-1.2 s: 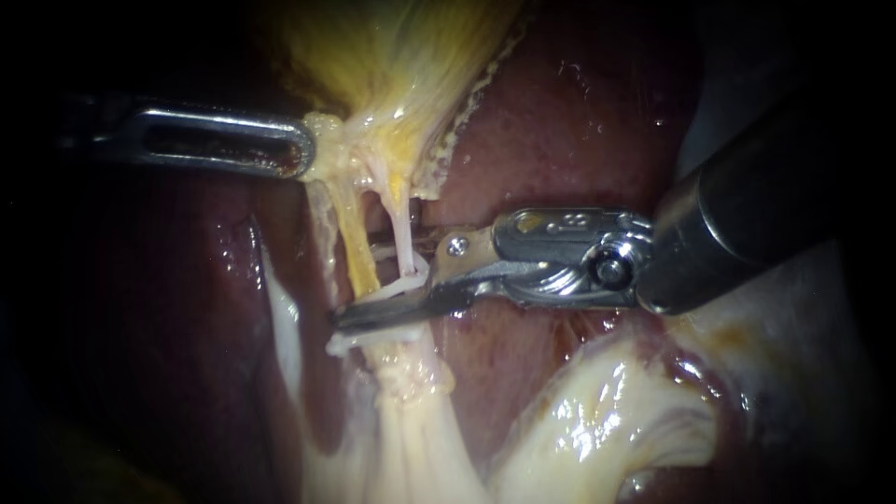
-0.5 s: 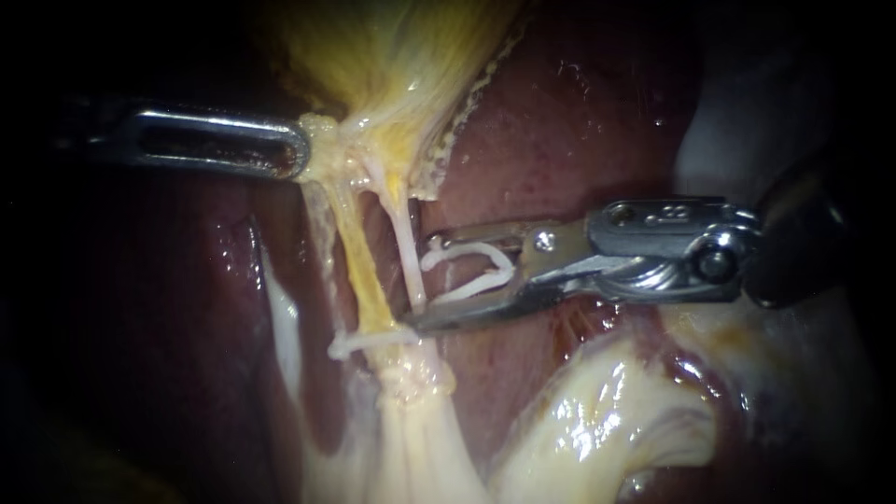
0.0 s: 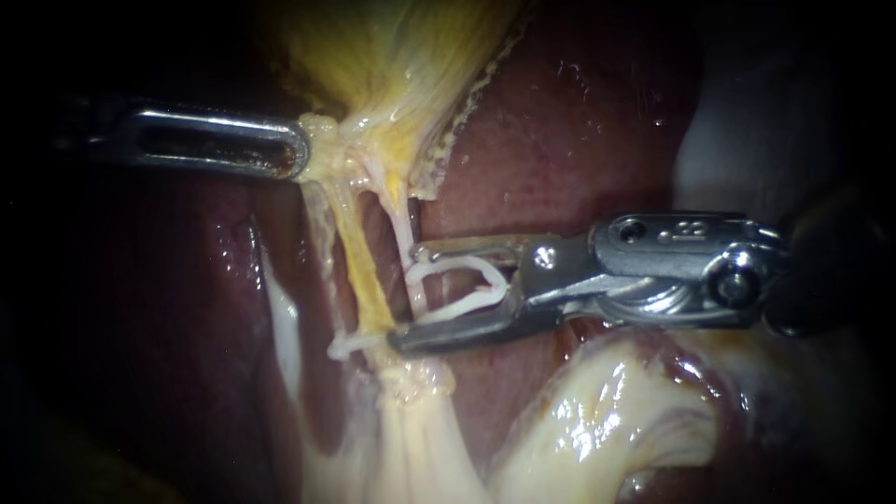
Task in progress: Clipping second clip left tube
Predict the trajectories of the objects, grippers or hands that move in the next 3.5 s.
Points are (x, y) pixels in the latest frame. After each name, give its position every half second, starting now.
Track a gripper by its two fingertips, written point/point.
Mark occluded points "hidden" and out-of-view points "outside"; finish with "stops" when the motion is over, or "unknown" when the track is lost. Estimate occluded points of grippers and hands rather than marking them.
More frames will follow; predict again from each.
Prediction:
white plastic clip: (456, 290) (436, 298) (444, 303) (453, 311) (435, 318) (417, 307) (377, 316) (350, 337)
yellow tube: (364, 272) (362, 272) (361, 273) (364, 273) (364, 273) (364, 273) (356, 275) (343, 279)
right gripper: (413, 253)/(389, 342) (395, 262)/(373, 348) (403, 269)/(385, 352) (410, 279)/(390, 364) (394, 286)/(372, 371) (377, 279)/(360, 358) (338, 288)/(318, 368) (315, 302)/(291, 388)

